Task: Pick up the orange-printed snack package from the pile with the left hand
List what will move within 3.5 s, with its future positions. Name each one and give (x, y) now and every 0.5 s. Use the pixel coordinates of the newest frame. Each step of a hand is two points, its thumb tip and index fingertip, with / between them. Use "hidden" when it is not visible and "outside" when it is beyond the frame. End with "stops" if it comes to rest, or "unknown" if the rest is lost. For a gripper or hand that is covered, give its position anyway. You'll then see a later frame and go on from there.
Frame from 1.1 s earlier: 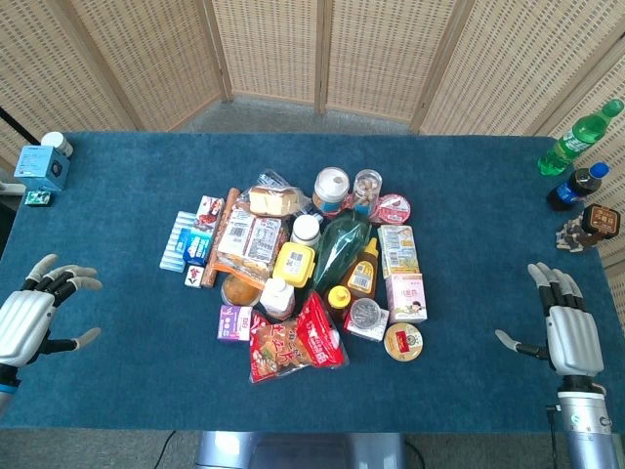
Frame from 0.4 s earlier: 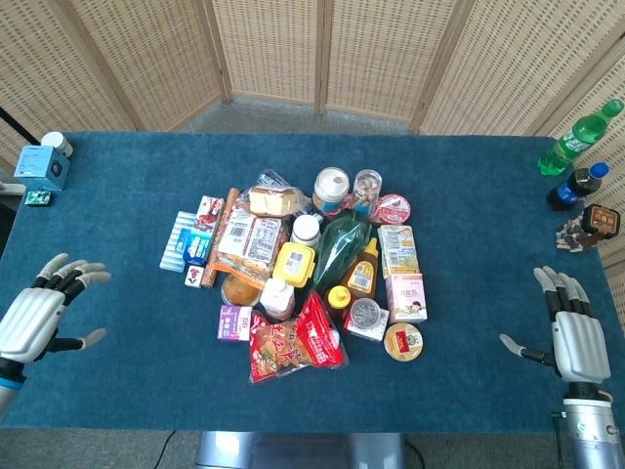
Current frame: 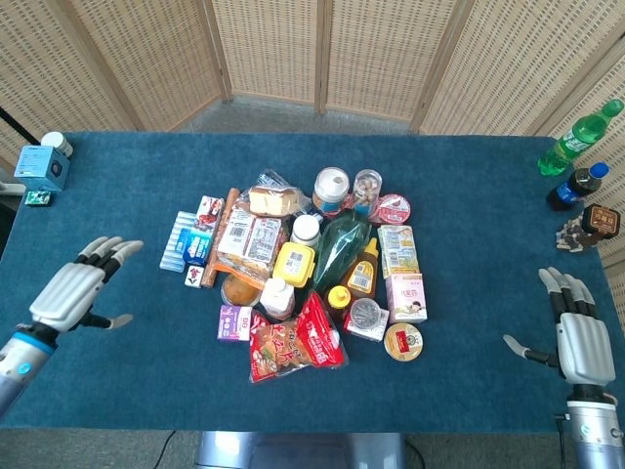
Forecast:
orange-printed snack package: (250, 240) (250, 240) (250, 240) (252, 240) (254, 239) (249, 239) (224, 223) (194, 207)
cake in clear wrapper: (272, 201) (272, 201) (272, 201) (273, 199) (270, 194) (262, 191) (263, 201) (264, 208)
left robot hand: (133, 317)/(143, 243) (181, 292)/(197, 224) (218, 278)/(237, 214) (238, 272)/(257, 210) (243, 267)/(261, 211) (234, 265)/(251, 213) (206, 253)/(224, 191) (166, 247)/(188, 166)
right robot hand: (504, 336)/(541, 270) (517, 338)/(558, 272) (533, 339)/(579, 275) (539, 340)/(587, 277) (542, 339)/(591, 277) (542, 340)/(593, 276) (536, 339)/(583, 275) (527, 338)/(571, 274)

